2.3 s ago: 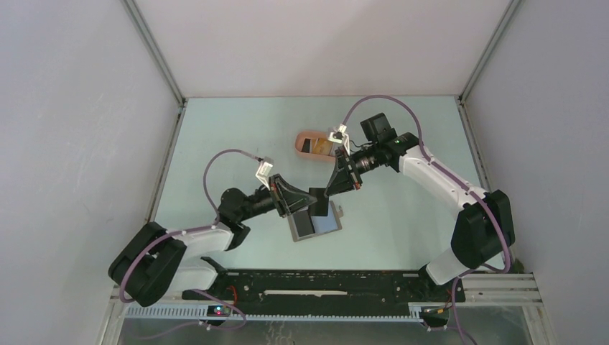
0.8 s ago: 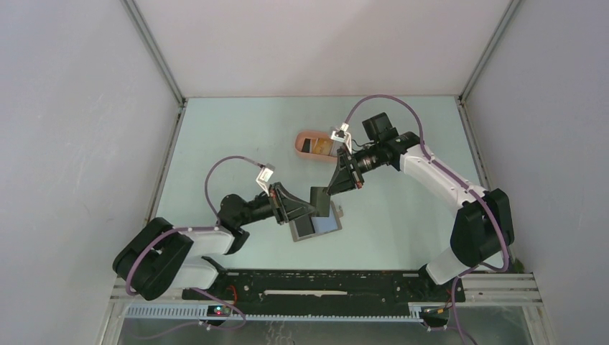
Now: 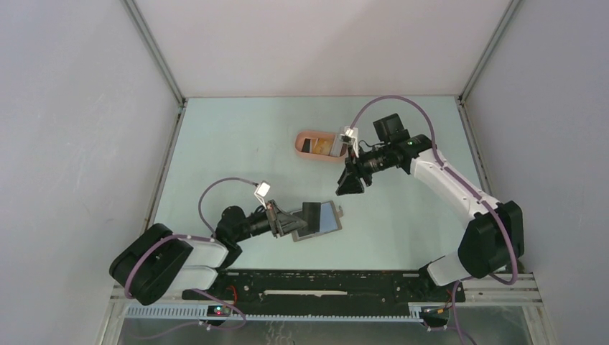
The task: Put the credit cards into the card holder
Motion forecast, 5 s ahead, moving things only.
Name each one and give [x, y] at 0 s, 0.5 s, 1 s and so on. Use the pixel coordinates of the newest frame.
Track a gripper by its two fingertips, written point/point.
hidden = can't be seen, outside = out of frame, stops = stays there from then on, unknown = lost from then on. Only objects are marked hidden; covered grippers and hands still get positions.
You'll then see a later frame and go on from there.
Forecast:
robot's right gripper: [336, 193]/[337, 185] [332, 207]/[335, 203] [329, 210]/[330, 209] [331, 214]/[331, 214] [332, 214]/[332, 214] [332, 214]/[332, 214] [331, 214]/[331, 214] [331, 215]/[331, 215] [330, 216]/[330, 216] [328, 211]/[329, 209] [324, 211]/[325, 210]

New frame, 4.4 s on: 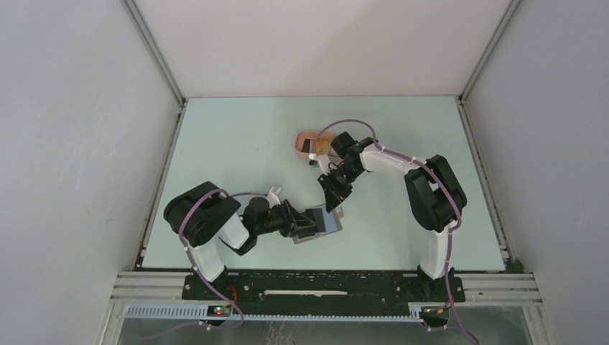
black credit card: [316, 220] [316, 220] [317, 220] [320, 220] [323, 220] [326, 220] stops
robot's left gripper: [313, 225]/[315, 223] [310, 226]/[313, 222] [307, 223]/[311, 221] [311, 222]/[315, 220] [314, 221]/[319, 219] [318, 222]/[322, 220] [321, 222]/[326, 219] [326, 216]/[330, 214] [315, 196]/[320, 197] [285, 190]/[303, 195] [286, 206]/[304, 208]
robot's right gripper: [328, 211]/[329, 209] [324, 211]/[325, 210] [325, 208]/[325, 208] [326, 208]/[326, 207] [327, 207]/[327, 207] [328, 206]/[328, 205] [328, 205]/[329, 205] [332, 202]/[333, 202] [340, 199]/[341, 198] [332, 215]/[336, 210] [332, 219]/[338, 215]

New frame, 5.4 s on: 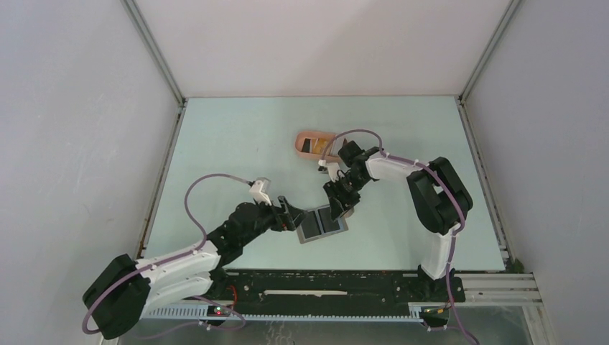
black credit card: [329, 219] [329, 219] [325, 220] [323, 219] [319, 219] [316, 220] [315, 220] stops
robot's left gripper: [290, 211]/[307, 212] [297, 215]/[310, 216] [299, 216]/[312, 217] [302, 217]/[314, 218] [305, 220]/[317, 220] stops
robot's right gripper: [332, 220]/[338, 216] [332, 219]/[338, 216] [331, 215]/[335, 214] [329, 214]/[330, 214] [324, 217]/[324, 217] [321, 217]/[321, 218] [321, 221]/[321, 221] stops

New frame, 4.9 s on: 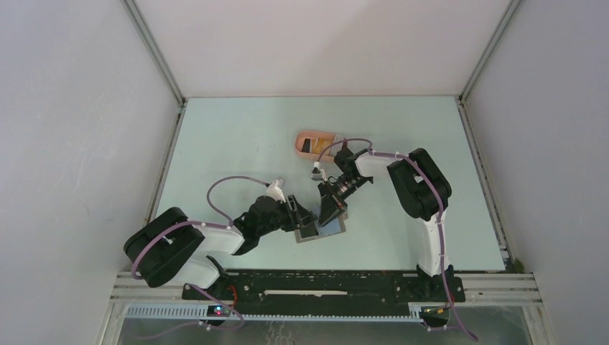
robot's left gripper: [308, 218]/[315, 216] [306, 218]/[315, 216] [306, 218]/[315, 216] [306, 218]/[315, 215] [307, 218]/[315, 216] [307, 217]/[316, 215] [307, 217]/[316, 215] [306, 217]/[315, 215] [301, 220]/[311, 217] [287, 209]/[299, 210] [304, 216]/[310, 217]
robot's right gripper: [319, 224]/[320, 225] [323, 221]/[326, 220] [322, 223]/[327, 218] [330, 233]/[331, 215] [317, 234]/[318, 214] [321, 234]/[322, 215] [322, 230]/[323, 213] [323, 226]/[325, 210] [326, 221]/[330, 205] [338, 201]/[344, 185] [327, 141]/[337, 132]

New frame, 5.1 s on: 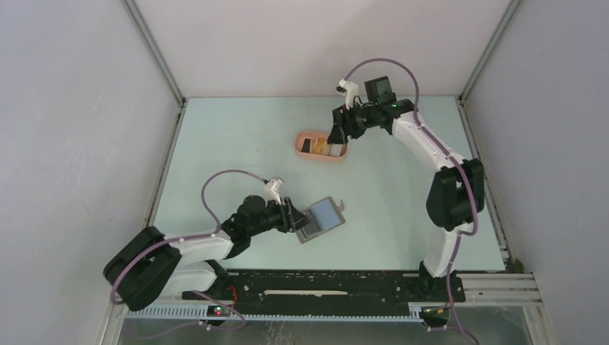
robot's left gripper: [305, 218]/[311, 219] [307, 218]/[314, 218] [300, 208]/[308, 209] [296, 207]/[305, 208] stops
robot's right gripper: [327, 142]/[337, 136] [331, 135]/[344, 135] [333, 139]/[346, 141] [332, 140]/[346, 143] [331, 143]/[343, 146] [336, 143]/[343, 145] stops

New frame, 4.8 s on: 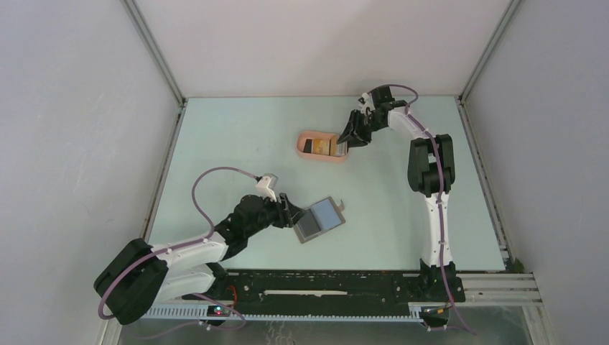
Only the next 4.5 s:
white card with black stripe: [341, 147] [342, 146] [342, 145] [343, 145] [339, 155] [336, 165] [332, 176] [327, 200] [324, 217] [324, 218]
robot's left gripper: [295, 209]/[305, 211] [295, 209]/[305, 211] [295, 209]/[305, 211] [295, 209]/[305, 211] [295, 209]/[305, 211] [295, 207]/[304, 209] [288, 206]/[298, 209] [287, 212]/[294, 213] [294, 222]/[295, 222] [295, 227]/[296, 227]
robot's right gripper: [339, 142]/[345, 146] [343, 143]/[346, 145] [347, 144]/[347, 145] [348, 145]/[348, 145] [354, 141]/[354, 141] [359, 144]/[359, 144] [339, 173]/[339, 173] [327, 205]/[327, 205] [328, 212]/[328, 212] [329, 215]/[329, 215]

